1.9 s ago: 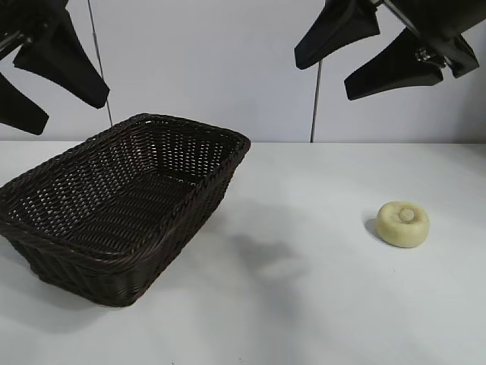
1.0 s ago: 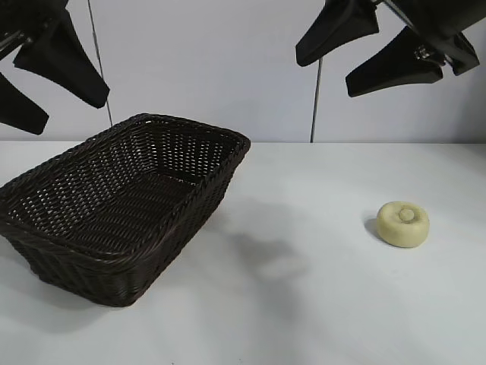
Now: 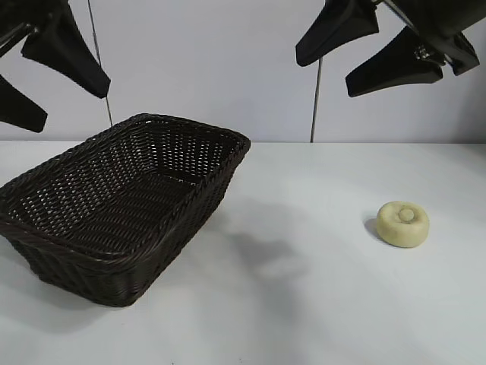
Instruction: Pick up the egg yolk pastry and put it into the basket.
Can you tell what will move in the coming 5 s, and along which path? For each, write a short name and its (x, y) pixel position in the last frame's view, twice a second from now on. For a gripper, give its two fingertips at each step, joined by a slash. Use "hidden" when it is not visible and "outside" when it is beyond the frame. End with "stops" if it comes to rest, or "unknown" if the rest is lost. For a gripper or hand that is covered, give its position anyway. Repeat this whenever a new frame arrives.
dark brown wicker basket: (123, 207) (123, 207) (123, 207) (123, 207) (123, 207) (123, 207) (126, 205) (144, 207) (131, 181) (174, 181) (186, 183)
left gripper: (106, 90)/(43, 124) (94, 98)/(22, 155) (75, 115)/(7, 176) (62, 146)/(0, 201) (69, 190)/(0, 247) (82, 223)/(15, 283) (77, 235)/(38, 277) (70, 239)/(54, 262) (29, 196)/(15, 217) (66, 185)/(42, 188) (86, 173)/(65, 175)

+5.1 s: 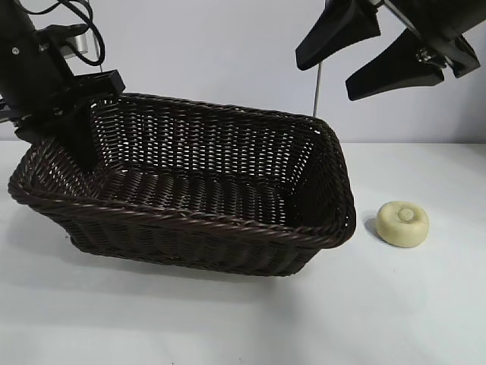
dark brown wicker basket: (187, 184) (201, 209) (203, 216) (205, 223) stops
left gripper: (90, 170)/(70, 173) (106, 195)/(83, 197) (121, 188)/(81, 193) (132, 179)/(76, 189) (84, 151)/(32, 153) (37, 130)/(0, 127) (7, 128)/(0, 125) outside outside outside outside
right gripper: (298, 62)/(349, 92) (299, 62)/(349, 92) (300, 63)/(350, 93) (300, 64)/(350, 94) (300, 64)/(350, 94) (300, 64)/(350, 95) (301, 66)/(351, 95) (301, 66)/(351, 96) (301, 67)/(351, 97) (301, 67)/(351, 97) (309, 70)/(361, 97)

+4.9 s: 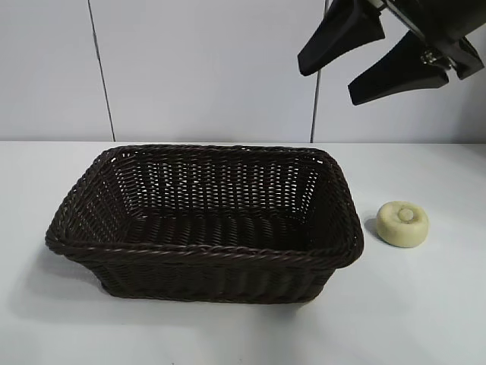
pale yellow egg yolk pastry: (402, 224) (402, 224) (402, 224) (402, 224) (402, 224) (402, 224) (402, 222) (420, 155) (395, 113) (295, 109) (219, 124)
right gripper: (301, 67)/(351, 97) (337, 80)/(393, 98) (388, 104)/(445, 116) (426, 105)/(480, 115) (416, 140)/(466, 151) (396, 186)/(442, 198) (396, 216)/(414, 216) (412, 148)/(430, 147) (386, 107)/(405, 104) (286, 103)/(306, 101) (211, 118)/(232, 116)

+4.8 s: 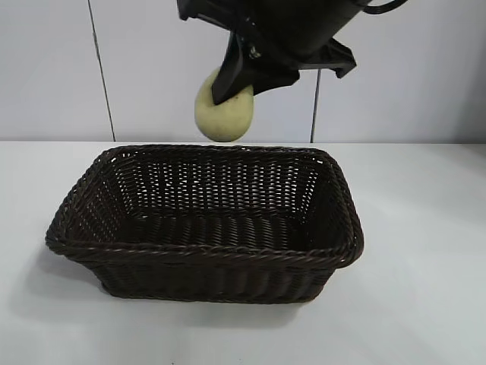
pale yellow egg yolk pastry: (224, 105) (213, 152) (201, 200) (196, 226) stops
right gripper: (216, 100)/(236, 97) (203, 145)/(226, 143) (191, 190)/(217, 189) (196, 204)/(228, 203) (223, 178)/(267, 176) (268, 155)/(319, 154) (346, 139)/(394, 139) (453, 130)/(484, 130) outside outside outside

